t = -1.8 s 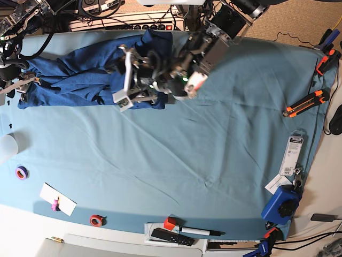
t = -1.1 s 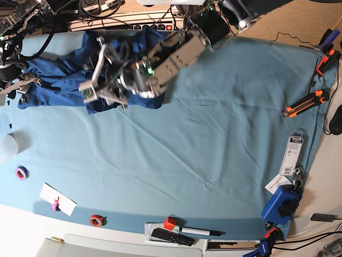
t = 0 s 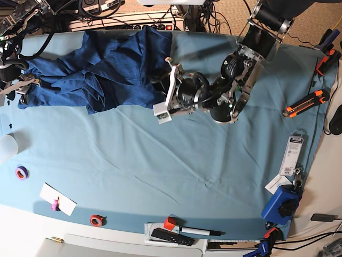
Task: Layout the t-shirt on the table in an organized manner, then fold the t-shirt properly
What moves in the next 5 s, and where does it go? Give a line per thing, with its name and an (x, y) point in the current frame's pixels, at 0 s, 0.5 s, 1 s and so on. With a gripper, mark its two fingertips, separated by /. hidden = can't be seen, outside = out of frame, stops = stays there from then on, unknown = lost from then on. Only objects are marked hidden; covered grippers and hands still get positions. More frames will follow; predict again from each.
dark blue t-shirt: (104, 74) (104, 74) (104, 74) (104, 74) (104, 74) (104, 74) (104, 74) (104, 74) (104, 74) (105, 74) (166, 74)
robot's left gripper: (154, 87)/(149, 78) (147, 80)/(144, 74) (100, 53)/(98, 48) (103, 74)/(103, 73) (114, 72)/(113, 71) (93, 23)/(93, 22) (90, 31)/(90, 31) (90, 32)/(90, 31) (89, 33)/(89, 32) (89, 33)/(89, 32) (90, 35)/(90, 34)
robot's right gripper: (31, 99)/(18, 96) (31, 99)/(18, 96) (32, 99)/(19, 96) (32, 99)/(19, 96) (31, 100)/(18, 97) (32, 100)/(19, 96) (3, 102)/outside (27, 89)/(23, 81) (36, 91)/(30, 83) (36, 91)/(29, 83) (47, 86)/(46, 85)

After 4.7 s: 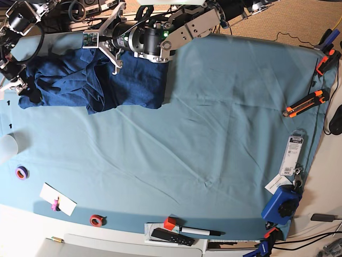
dark blue t-shirt: (105, 74) (196, 73) (288, 73) (173, 72) (123, 71) stops
robot's left gripper: (89, 33)/(89, 32) (94, 44)/(94, 43) (113, 76)/(113, 76) (142, 82)/(141, 82) (151, 82)/(150, 81) (152, 82)/(151, 81) (174, 107)/(173, 106) (215, 140)/(214, 140) (215, 98)/(202, 88) (200, 68)/(188, 58) (166, 54)/(153, 43)
robot's right gripper: (45, 94)/(39, 87) (33, 102)/(33, 101) (52, 107)/(52, 107) (106, 97)/(105, 98) (142, 80)/(139, 83) (147, 81)/(142, 87) (125, 92)/(117, 99) (87, 101)/(87, 102) (89, 97)/(78, 102) (95, 117)/(88, 116) (112, 117)/(107, 116)

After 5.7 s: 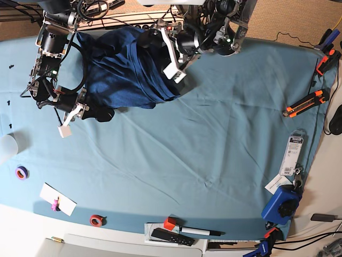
dark blue t-shirt: (126, 70) (127, 70) (127, 71) (123, 75) (106, 82) (101, 93) (102, 99) (102, 99) (103, 99) (104, 99) (91, 97)
robot's left gripper: (159, 57)/(140, 46) (149, 57)/(130, 47) (145, 55)/(143, 54) (147, 80)/(145, 79) (124, 99)/(122, 97) (118, 127)/(117, 125) (117, 133)/(114, 130) (117, 147)/(108, 134) (117, 164)/(106, 147) (128, 171)/(117, 154) (129, 171)/(118, 154)
robot's right gripper: (112, 115)/(111, 115) (112, 115)/(111, 115) (112, 118)/(111, 117) (107, 111)/(107, 111) (71, 92)/(71, 91) (66, 79)/(66, 78) (68, 79)/(68, 78) (52, 102)/(51, 99) (64, 114)/(59, 111) (77, 102)/(70, 99) (90, 101)/(87, 100)

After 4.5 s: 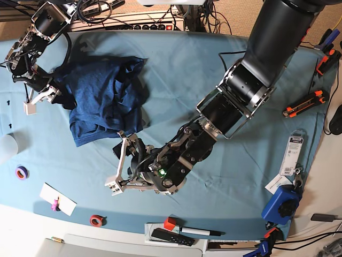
dark blue t-shirt: (104, 99) (91, 97) (78, 95) (55, 93) (43, 92) stops
robot's left gripper: (128, 171)/(117, 154) (129, 171)/(118, 154) (133, 175)/(122, 158) (133, 175)/(121, 159) (133, 175)/(121, 159) (136, 181)/(125, 164) (181, 200)/(168, 187) (261, 131)/(245, 119) (270, 8)/outside outside outside
robot's right gripper: (77, 102)/(70, 99) (90, 101)/(87, 100) (60, 97)/(58, 96) (33, 93)/(31, 92) (21, 97)/(19, 96) (5, 117)/outside outside (16, 88)/(5, 89) (48, 14)/(38, 17) outside outside

